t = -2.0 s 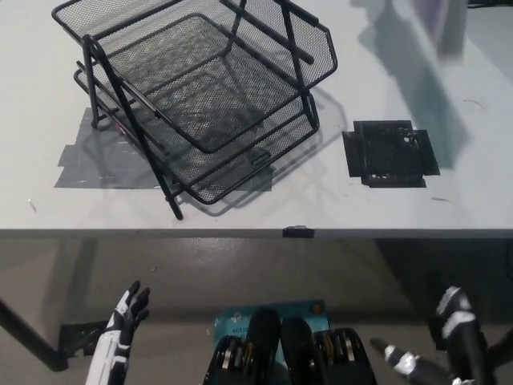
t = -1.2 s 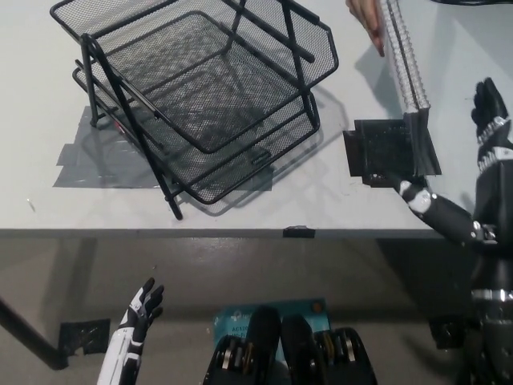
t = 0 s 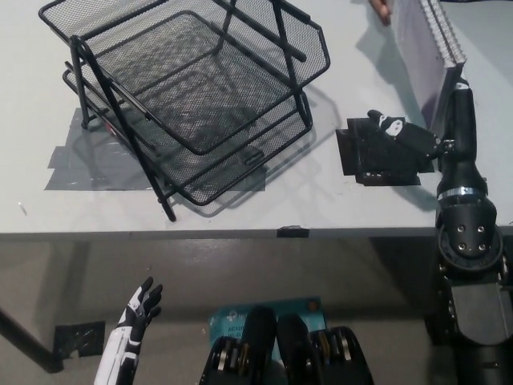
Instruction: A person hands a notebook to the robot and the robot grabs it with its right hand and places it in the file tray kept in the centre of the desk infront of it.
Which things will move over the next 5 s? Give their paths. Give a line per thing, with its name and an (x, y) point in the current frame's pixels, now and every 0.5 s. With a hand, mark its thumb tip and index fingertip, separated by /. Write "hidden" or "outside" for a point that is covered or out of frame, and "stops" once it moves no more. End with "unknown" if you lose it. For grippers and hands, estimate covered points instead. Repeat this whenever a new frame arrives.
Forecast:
spiral notebook: (425, 50) (423, 40) (426, 41) (408, 57) (397, 54) (388, 60) (381, 59) (401, 42) (444, 24) (462, 7) (385, 2)
left robot hand: (151, 278)/(161, 286) (153, 275)/(164, 283) (152, 274)/(162, 282) (152, 273)/(162, 281) (152, 268)/(163, 276) (151, 264)/(162, 272) (151, 259)/(161, 268) (150, 255)/(160, 263) (145, 254)/(156, 262) (143, 253)/(154, 262) (144, 271)/(155, 280)
right robot hand: (370, 113)/(453, 53) (368, 97)/(457, 38) (380, 90)/(468, 26) (371, 80)/(459, 13) (362, 67)/(441, 5) (354, 77)/(421, 19) (341, 76)/(408, 36) (378, 48)/(440, 23) (460, 13)/(500, 4) (483, 1)/(511, 0) (355, 3)/(385, 0)
human hand: (387, 22)/(402, 8) (381, 18)/(398, 4) (381, 24)/(398, 7) (362, 28)/(380, 12) (344, 24)/(364, 9) (339, 29)/(358, 12) (335, 29)/(352, 12) (336, 24)/(352, 6) outside outside outside

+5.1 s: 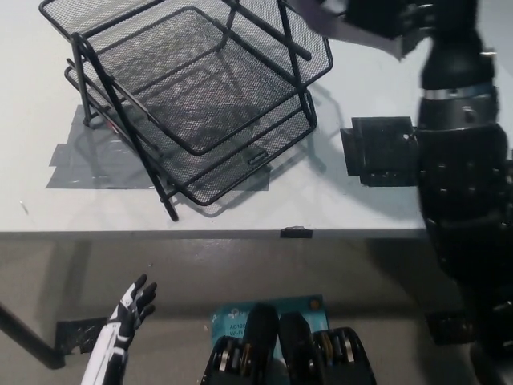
spiral notebook: (365, 2) (292, 20) (257, 50) (258, 86) (253, 89) (229, 76) (208, 66) (191, 43) (183, 14) (195, 14) (194, 29)
black mesh file tray: (190, 91) (195, 91) (195, 91) (195, 91) (192, 90) (183, 87) (175, 85) (172, 71) (180, 93) (180, 92) (177, 85)
left robot hand: (144, 275)/(155, 284) (146, 283)/(157, 292) (147, 281)/(157, 290) (149, 276)/(159, 285) (149, 275)/(159, 284) (150, 275)/(162, 284) (152, 275)/(163, 283) (154, 274)/(165, 283) (158, 269)/(168, 277) stops
right robot hand: (322, 4)/(353, 0) (263, 30)/(278, 27) (268, 68)/(273, 73) (275, 104)/(274, 111) (270, 112)/(264, 119) (248, 100)/(237, 106) (226, 90)/(215, 93) (204, 64)/(192, 60) (215, 28)/(213, 10) (225, 29)/(222, 9) (213, 54)/(196, 30)

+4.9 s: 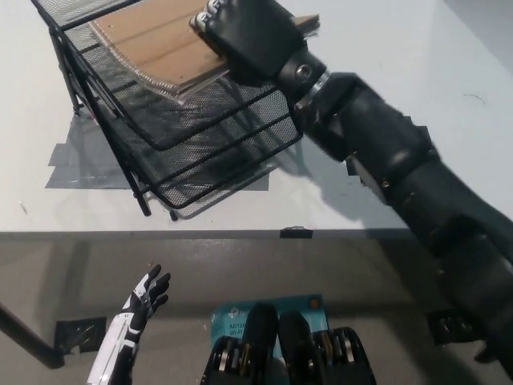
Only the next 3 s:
spiral notebook: (196, 30) (183, 22) (175, 34) (178, 36) (191, 42) (200, 49) (204, 52)
black mesh file tray: (177, 86) (175, 83) (175, 83) (177, 83) (182, 83) (185, 85) (188, 86)
right robot hand: (216, 55)/(200, 32) (197, 52)/(178, 24) (191, 92)/(133, 2) (204, 96)/(157, 16) (256, 85)/(238, 10) (339, 124)/(326, 49) (398, 163)/(382, 79)

